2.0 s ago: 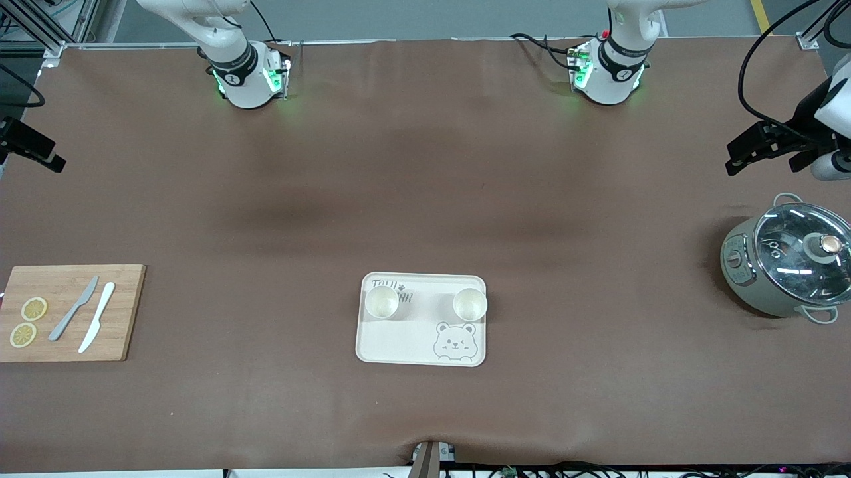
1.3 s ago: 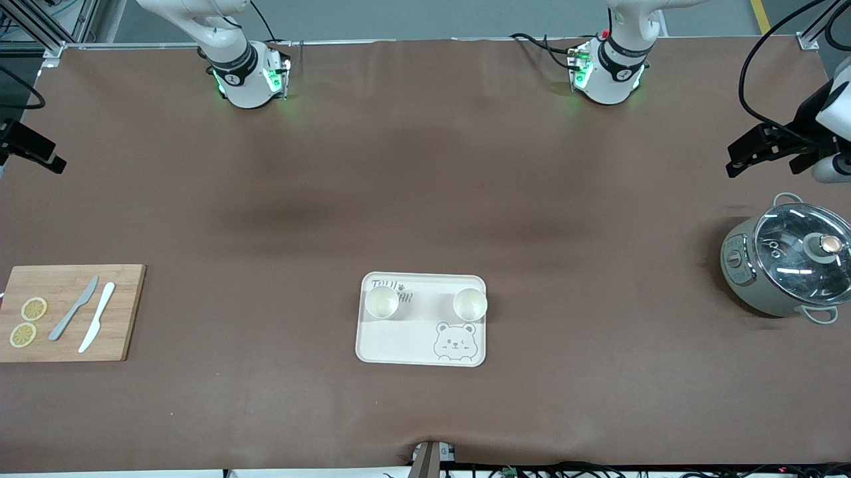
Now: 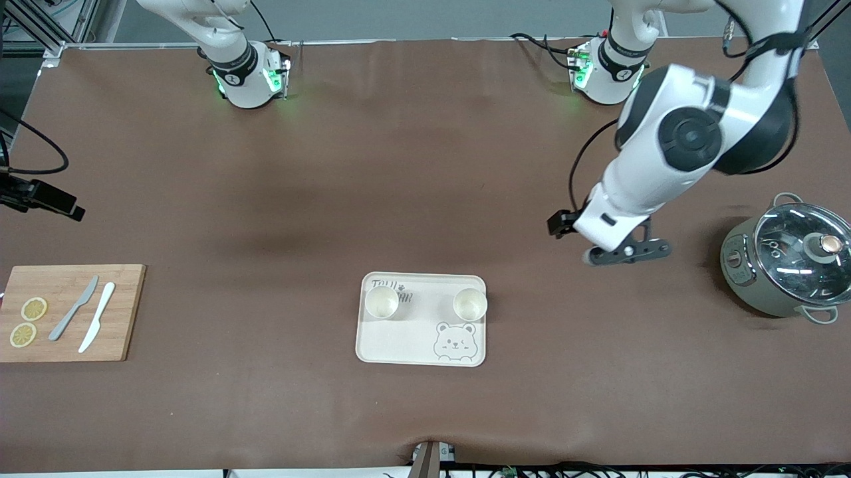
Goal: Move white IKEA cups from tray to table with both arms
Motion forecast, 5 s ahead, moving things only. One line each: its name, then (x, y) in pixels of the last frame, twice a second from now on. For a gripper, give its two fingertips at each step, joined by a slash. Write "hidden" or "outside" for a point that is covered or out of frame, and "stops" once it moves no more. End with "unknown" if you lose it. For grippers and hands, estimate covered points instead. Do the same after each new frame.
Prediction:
white cup: (469, 304) (469, 304) (469, 304) (472, 301) (475, 299) (477, 296) (482, 304) (526, 297) (579, 275) (600, 265) (618, 257)
robot's left gripper: (559, 234)/(604, 229) (511, 258)/(550, 249) (487, 273)/(523, 264) (477, 294)/(506, 286) (475, 302)/(500, 296) (482, 302)/(487, 301) (489, 308)/(491, 307) (538, 297)/(539, 297) (588, 276)/(590, 276) (609, 263)/(610, 263) (628, 257)/(629, 256)
robot's right gripper: (30, 208)/(80, 216) (61, 221)/(109, 226) (85, 235)/(131, 241) (108, 238)/(148, 244) (141, 249)/(179, 257) (196, 277)/(230, 285) (251, 295)/(283, 309) (300, 290)/(327, 311) (338, 291)/(365, 311) (363, 287)/(379, 299) (371, 297)/(371, 298)

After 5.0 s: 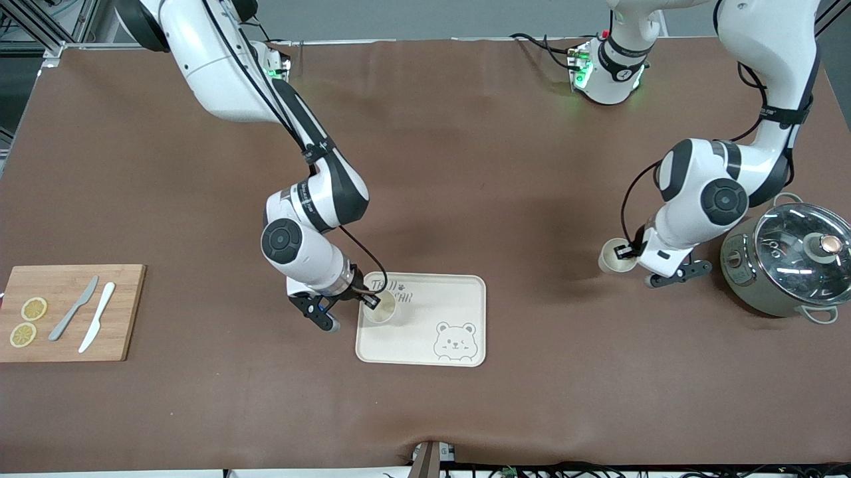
white cup: (379, 307) (342, 295) (246, 286) (190, 274) (179, 263) (181, 256) stops
white cup: (617, 256) (624, 267) (615, 272) stops
robot's left gripper: (626, 256)/(627, 256) (632, 269)/(634, 268) (619, 276)/(624, 274) (625, 276)/(655, 269) (667, 258)/(710, 247) (714, 236)/(764, 221) (732, 217)/(784, 201) (752, 193)/(810, 178) (759, 153)/(821, 141) (748, 149)/(806, 140) (736, 157)/(792, 149)
robot's right gripper: (371, 298)/(371, 299) (329, 287)/(330, 287) (225, 287)/(226, 287) (167, 270)/(168, 270) (154, 262)/(155, 262) (169, 255)/(171, 255) (139, 255)/(166, 256) (89, 256)/(127, 255) (22, 260)/(72, 256) outside/(43, 189) (14, 175)/(70, 174)

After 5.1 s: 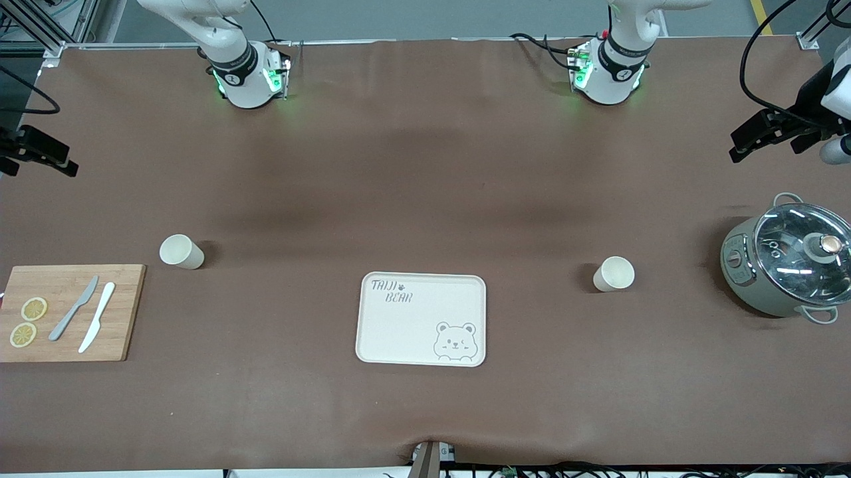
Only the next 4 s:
robot's right gripper: (20, 170)/(74, 171) (12, 162)/(66, 168) (0, 161)/(56, 167) stops

